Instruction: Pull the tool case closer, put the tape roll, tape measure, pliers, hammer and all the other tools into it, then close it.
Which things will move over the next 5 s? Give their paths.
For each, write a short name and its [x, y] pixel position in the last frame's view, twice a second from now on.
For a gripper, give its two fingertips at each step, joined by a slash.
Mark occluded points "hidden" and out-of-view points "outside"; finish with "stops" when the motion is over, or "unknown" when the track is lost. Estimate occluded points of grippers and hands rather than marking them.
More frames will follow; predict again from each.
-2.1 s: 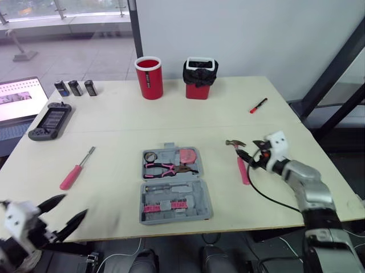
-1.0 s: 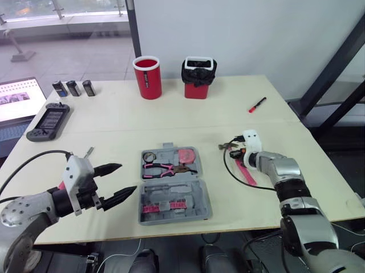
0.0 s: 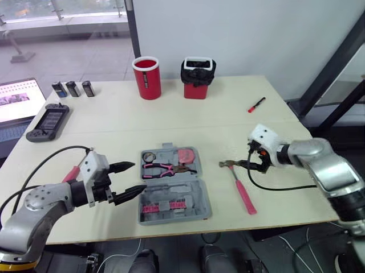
pink-handled hammer: [240, 186] [240, 186] [229, 187] [236, 179] [239, 171] [235, 172] [235, 171] [235, 170] [227, 172] [206, 179] [185, 185]
left gripper: [135, 164]/[147, 185] [132, 163]/[144, 184] [124, 167]/[137, 188] [128, 163]/[139, 185] [130, 159]/[139, 182] [124, 161]/[134, 184] [125, 157]/[136, 180] [126, 157]/[137, 179] [124, 160]/[135, 183] [119, 169]/[130, 191] [114, 177]/[125, 200]
right gripper: [248, 144]/[236, 163] [236, 154]/[225, 164] [228, 159]/[222, 156] [239, 169]/[234, 170] [246, 176]/[241, 179] [242, 169]/[229, 177] [246, 165]/[230, 177] [244, 170]/[235, 178] [235, 175]/[230, 180] [216, 177]/[211, 182] [197, 180]/[193, 185]

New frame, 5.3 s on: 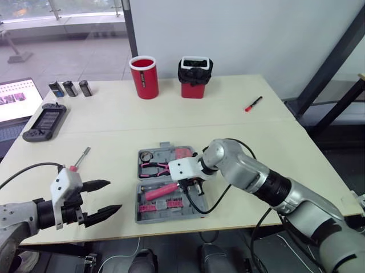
pink-handled hammer: [172, 189] [171, 192] [169, 194] stops
left gripper: [111, 183]/[122, 205] [111, 185]/[122, 208] [112, 187]/[122, 211] [113, 189]/[123, 214] [115, 188]/[125, 213] [116, 187]/[126, 212] [115, 189]/[125, 213] [114, 190]/[124, 214] [93, 185]/[108, 203] [53, 183]/[77, 191] [36, 190]/[61, 193]
right gripper: [185, 182]/[181, 186] [185, 179]/[176, 186] [184, 177]/[171, 186] [182, 177]/[167, 188] [172, 189]/[167, 195] [167, 194]/[164, 198] [165, 189]/[163, 193] [166, 191]/[164, 195] [190, 176]/[185, 185] [228, 153]/[217, 169] [232, 152]/[222, 169]

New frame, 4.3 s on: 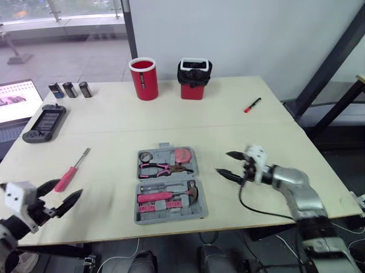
pink-handled screwdriver: [71, 172] [70, 172] [70, 172] [70, 171] [71, 171] [86, 159] [119, 163] [159, 190] [165, 205] [169, 205] [172, 205]
left gripper: [60, 180]/[83, 189] [43, 187]/[67, 192] [51, 178]/[68, 181] [79, 162]/[84, 163] [76, 167]/[86, 169] [89, 155]/[96, 158] [120, 158]/[126, 164] [160, 183]/[164, 194] [167, 199]/[169, 210] [171, 199]/[173, 210] [175, 198]/[177, 210]
right gripper: [226, 153]/[216, 169] [230, 153]/[220, 169] [216, 150]/[208, 170] [194, 149]/[189, 175] [204, 156]/[198, 180] [205, 156]/[199, 180] [215, 162]/[210, 187] [232, 172]/[226, 197] [231, 172]/[224, 197] [228, 172]/[221, 197] [228, 171]/[221, 195]

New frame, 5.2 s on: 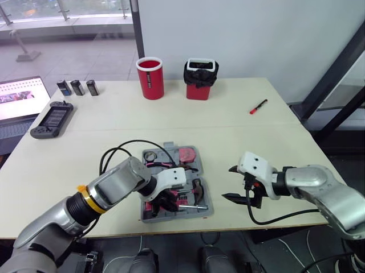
pink-handled hammer: [173, 193] [172, 194] [172, 194] [172, 194] [173, 194] [172, 194] [170, 195] [171, 195] [173, 195] [171, 196] [169, 200]
pink-handled screwdriver: [173, 206] [171, 211] [172, 212] [172, 212] [173, 213] [172, 213] [171, 213] [172, 213] [173, 212] [170, 214] [167, 219]
left gripper: [176, 198]/[178, 210] [172, 190]/[175, 211] [173, 179]/[176, 198] [175, 198]/[174, 202] [171, 195]/[170, 198] [133, 191]/[132, 193] [127, 188]/[126, 190] [143, 183]/[141, 185] [148, 180]/[147, 182] [148, 179]/[146, 182] [145, 183]/[143, 185]
right gripper: [228, 170]/[221, 195] [228, 170]/[221, 195] [225, 170]/[219, 195] [223, 168]/[218, 192] [226, 165]/[220, 189] [229, 164]/[226, 174] [221, 167]/[220, 169] [205, 171]/[204, 173] [199, 174]/[198, 175] [199, 177]/[198, 178] [198, 181]/[196, 183]

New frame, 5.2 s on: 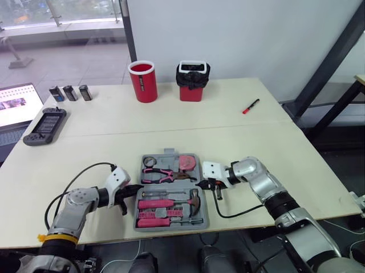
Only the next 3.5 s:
grey tool case: [171, 192] [170, 193] [170, 194] [170, 194] [168, 192] [168, 193] [170, 202] [173, 209]
pink tape measure: [187, 163] [186, 163] [185, 163] [184, 162] [183, 160] [185, 162] [190, 169] hidden
black tape roll: [149, 162] [148, 163] [147, 164] [145, 164] [143, 161] [139, 164] [139, 172] hidden
left gripper: [144, 185]/[142, 188] [143, 189]/[141, 191] [141, 192]/[140, 194] [150, 200]/[149, 202] [159, 207]/[158, 210] [140, 202]/[139, 205] [105, 195]/[104, 197] [95, 195]/[94, 197]
right gripper: [197, 183]/[195, 185] [204, 172]/[200, 177] [211, 160]/[204, 170] [196, 157]/[194, 164] [177, 154]/[181, 157] [179, 151]/[184, 155] [203, 163]/[205, 174] [229, 170]/[228, 192]

